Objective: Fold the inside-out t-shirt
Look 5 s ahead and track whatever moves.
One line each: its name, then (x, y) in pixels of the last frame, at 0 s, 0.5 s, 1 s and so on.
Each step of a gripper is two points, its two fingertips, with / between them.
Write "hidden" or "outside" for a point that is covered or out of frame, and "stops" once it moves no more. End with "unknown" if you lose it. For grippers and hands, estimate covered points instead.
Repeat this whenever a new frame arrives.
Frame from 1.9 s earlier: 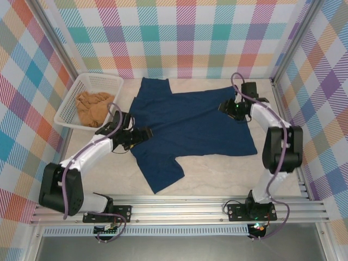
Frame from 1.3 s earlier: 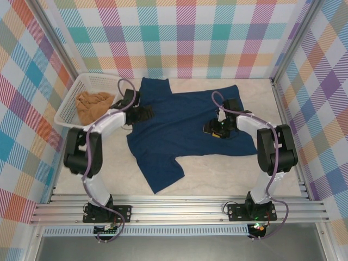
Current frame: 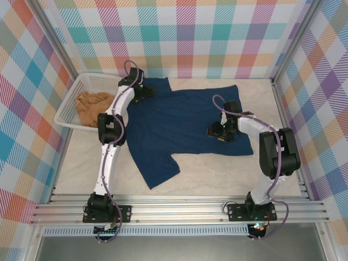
robot's left gripper: (130, 98)/(143, 93) (127, 95)/(141, 87) (133, 117)/(147, 109) (132, 124)/(146, 115) (137, 143)/(152, 138) (135, 171)/(149, 170) (140, 177)/(149, 177) (141, 178)/(144, 178) (140, 177)/(140, 177) (134, 167)/(135, 167) (130, 129)/(131, 129)
robot's right gripper: (212, 135)/(221, 137) (241, 137)/(252, 142) (253, 153)/(258, 157) (251, 155)/(256, 159) (253, 156)/(254, 157) (253, 154)/(253, 154) (252, 153)/(252, 153) (252, 153)/(252, 153) (253, 153)/(253, 153) (254, 154)/(254, 154) (253, 138)/(253, 138)

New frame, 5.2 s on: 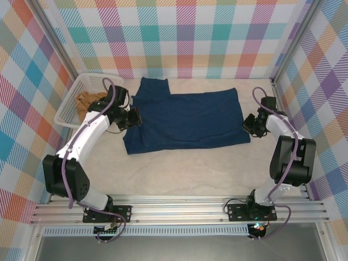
robot's left gripper: (129, 120)/(129, 120) (130, 109)/(131, 109) (130, 107)/(130, 107) (129, 107)/(129, 107) (132, 100)/(132, 100) (127, 105)/(136, 101) (95, 116)/(105, 107) (95, 117)/(105, 108) (100, 125)/(110, 117) (106, 135)/(116, 127) (119, 136)/(129, 129)
robot's right gripper: (249, 130)/(249, 130) (248, 125)/(248, 125) (247, 122)/(247, 122) (245, 119)/(245, 119) (244, 115)/(249, 117) (205, 115)/(213, 114) (153, 126)/(159, 119) (153, 125)/(155, 122) (156, 120)/(156, 120) (173, 98)/(173, 98) (183, 101)/(190, 100)

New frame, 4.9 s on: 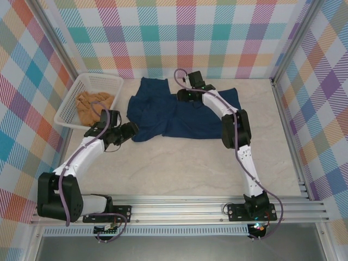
navy blue t-shirt: (184, 113) (184, 113) (184, 113) (184, 116) (184, 117) (184, 117) (184, 127) (182, 140) stops
robot's left gripper: (116, 135)/(126, 128) (123, 137)/(131, 132) (123, 138)/(125, 137) (115, 141)/(115, 141) (109, 139)/(117, 134) (137, 132)/(145, 128) (131, 148)/(140, 145) (125, 145)/(136, 140) (137, 133)/(148, 129) (135, 127)/(146, 123) (133, 106)/(145, 101)
robot's right gripper: (182, 96)/(189, 95) (199, 120)/(208, 118) (222, 130)/(231, 130) (228, 132)/(236, 133) (227, 129)/(236, 131) (237, 129)/(245, 131) (241, 145)/(250, 147) (234, 140)/(244, 142) (227, 130)/(236, 132) (232, 120)/(242, 123) (239, 110)/(245, 112)

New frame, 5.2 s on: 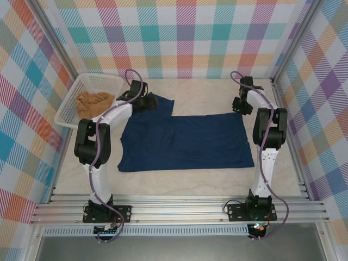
navy blue t-shirt: (182, 140) (182, 140) (182, 140) (182, 140) (182, 140) (182, 139) (182, 141) (183, 144) (184, 147) stops
robot's left gripper: (134, 104)/(145, 100) (136, 98)/(147, 94) (138, 94)/(147, 92) (141, 93)/(145, 92) (143, 92)/(143, 92) (142, 82)/(142, 82) (136, 88)/(136, 88) (128, 106)/(128, 106) (122, 110)/(122, 110) (124, 126)/(124, 126) (126, 138)/(126, 138)
robot's right gripper: (240, 111)/(244, 112) (242, 112)/(242, 112) (240, 112)/(241, 112) (239, 112)/(239, 112) (239, 112)/(239, 112) (239, 110)/(239, 110) (242, 115)/(242, 115) (244, 126)/(244, 126) (251, 125)/(251, 125) (251, 130)/(252, 130) (252, 135)/(252, 135)

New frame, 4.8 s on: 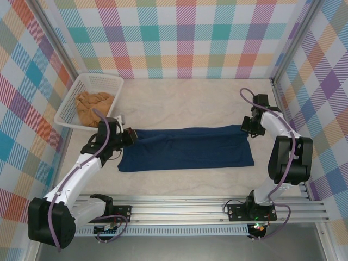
robot's left gripper: (125, 132)/(125, 131) (126, 141)/(126, 141) (126, 143)/(126, 143) (125, 145)/(126, 145) (126, 154)/(131, 152) (129, 140)/(139, 136) (137, 133)/(144, 130) (137, 136)/(142, 134) (143, 135)/(143, 135) (164, 150)/(167, 150) (145, 141)/(155, 140)
robot's right gripper: (253, 131)/(253, 131) (250, 141)/(252, 142) (234, 133)/(241, 134) (233, 127)/(238, 129) (233, 124)/(240, 125) (230, 125)/(237, 127) (228, 125)/(235, 127) (228, 125)/(235, 127) (228, 125)/(235, 127) (229, 126)/(236, 127) (208, 130)/(215, 130)

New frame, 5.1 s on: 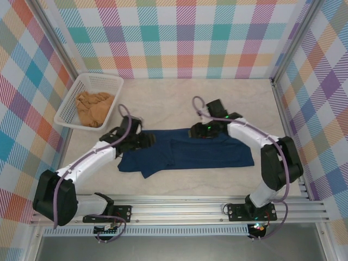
robot's left gripper: (133, 138)/(143, 135) (114, 138)/(122, 133) (119, 131)/(122, 129) (118, 123)/(119, 122) (118, 134)/(124, 130) (120, 134)/(121, 133) (120, 126)/(120, 126) (118, 127)/(120, 126) (112, 126)/(119, 121) (129, 142)/(136, 138) (121, 141)/(131, 135)
robot's right gripper: (194, 134)/(201, 133) (168, 141)/(175, 141) (170, 139)/(172, 139) (172, 138)/(172, 138) (172, 138)/(172, 138) (172, 138)/(172, 138) (173, 137)/(173, 137) (173, 137)/(173, 137) (175, 136)/(180, 136) (169, 135)/(173, 135) (178, 136)/(184, 135)

